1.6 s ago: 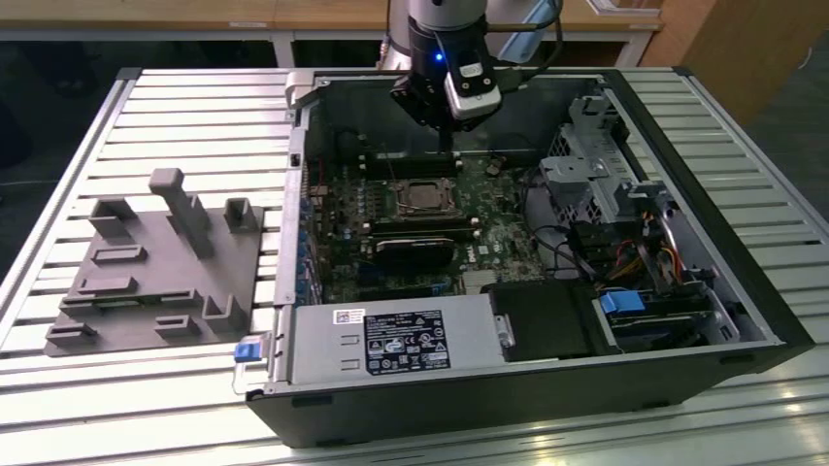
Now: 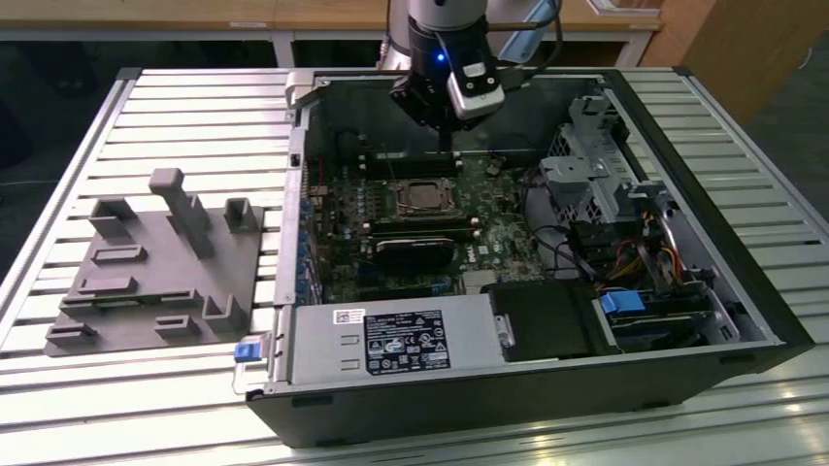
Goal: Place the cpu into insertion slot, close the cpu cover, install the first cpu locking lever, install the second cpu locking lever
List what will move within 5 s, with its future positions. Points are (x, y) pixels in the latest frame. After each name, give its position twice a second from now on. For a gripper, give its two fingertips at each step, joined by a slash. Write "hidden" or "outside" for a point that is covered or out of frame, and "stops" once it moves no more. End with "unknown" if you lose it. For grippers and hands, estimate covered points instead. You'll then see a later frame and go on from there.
gripper: (445, 161)/(445, 160) (443, 160)/(442, 160) (440, 160)/(440, 160) (438, 160)/(438, 160) (435, 160)/(435, 160) (434, 160)/(434, 160) (432, 160)/(432, 160) (430, 160)/(430, 160) (428, 160)/(427, 160) (424, 160)/(423, 160) (418, 159)/(418, 159)

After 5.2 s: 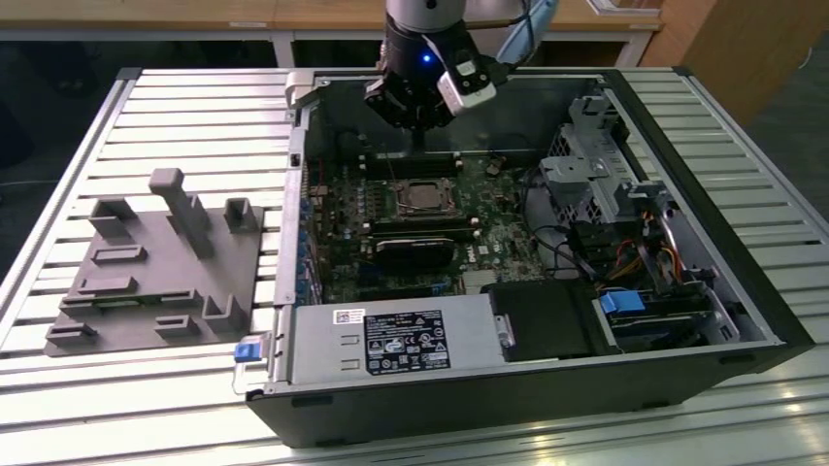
gripper: (416, 159)/(416, 159) (404, 159)/(404, 159) (407, 158)/(407, 158) (407, 158)/(406, 158) (406, 159)/(405, 159) (404, 159)/(404, 159) (404, 159)/(403, 159) (403, 160)/(402, 160) (401, 161)/(400, 161) stops

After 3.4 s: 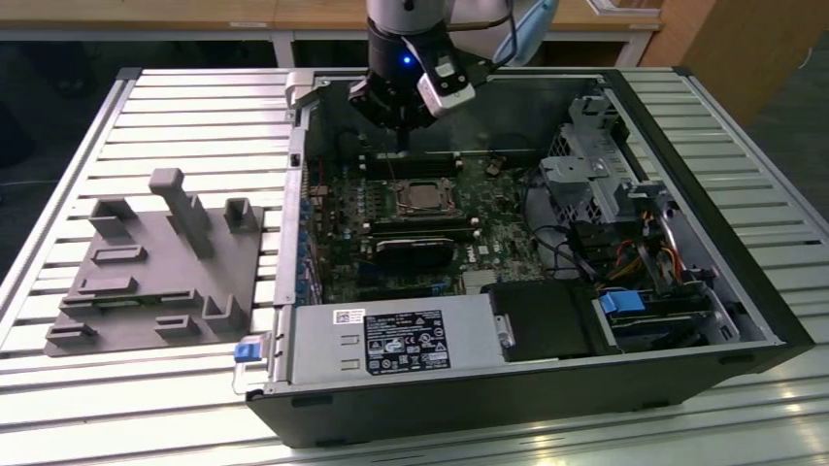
gripper: (403, 159)/(403, 159) (401, 160)/(401, 160) (399, 161)/(399, 161) (397, 161)/(397, 161) (393, 162)/(392, 162) (392, 165)/(392, 165) (389, 166)/(388, 166) (386, 167)/(385, 167) stops

